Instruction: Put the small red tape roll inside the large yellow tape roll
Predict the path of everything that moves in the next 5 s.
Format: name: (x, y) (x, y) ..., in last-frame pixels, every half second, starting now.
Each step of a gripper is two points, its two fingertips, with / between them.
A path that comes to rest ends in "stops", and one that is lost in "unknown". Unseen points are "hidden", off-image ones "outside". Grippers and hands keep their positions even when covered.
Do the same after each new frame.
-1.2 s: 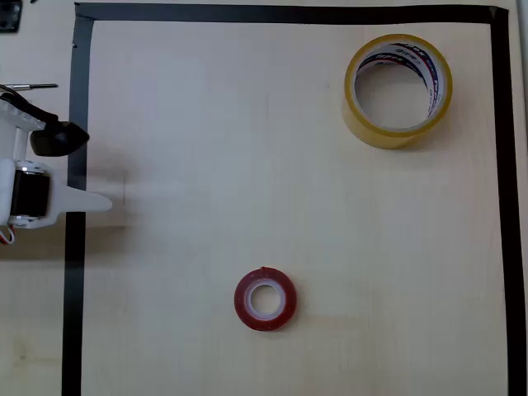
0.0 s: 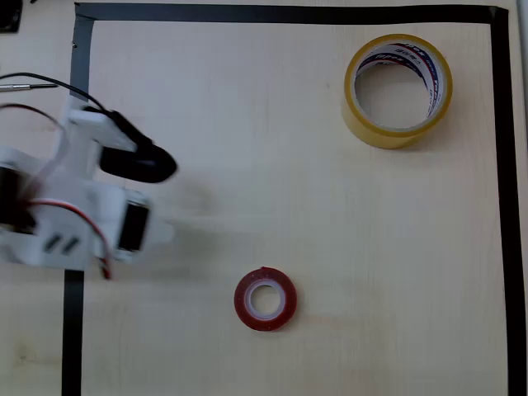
small red tape roll: (266, 299) (266, 299) (266, 299) (266, 299) (261, 289) (257, 257) (299, 186) (345, 118) (376, 74) (386, 71) (391, 78)
gripper: (168, 233)/(168, 233) (219, 285)/(220, 285) (229, 278)/(249, 288) (230, 277)/(258, 290) (237, 279)/(246, 283) (230, 246)/(240, 250) (274, 179)/(285, 181) (318, 120)/(329, 119) (363, 72)/(373, 69) (363, 78)/(373, 75) (371, 89)/(380, 87)

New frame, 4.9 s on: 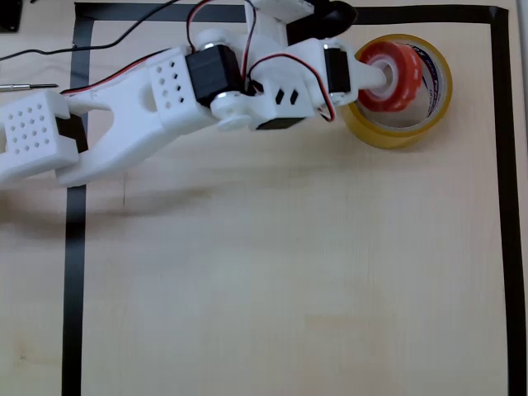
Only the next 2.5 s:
small red tape roll: (389, 76) (401, 87) (386, 93) stops
gripper: (371, 84)/(380, 81) (374, 92)/(390, 89) (350, 98)/(350, 98) (285, 96)/(285, 96) (225, 119)/(225, 119) (130, 175)/(130, 175)

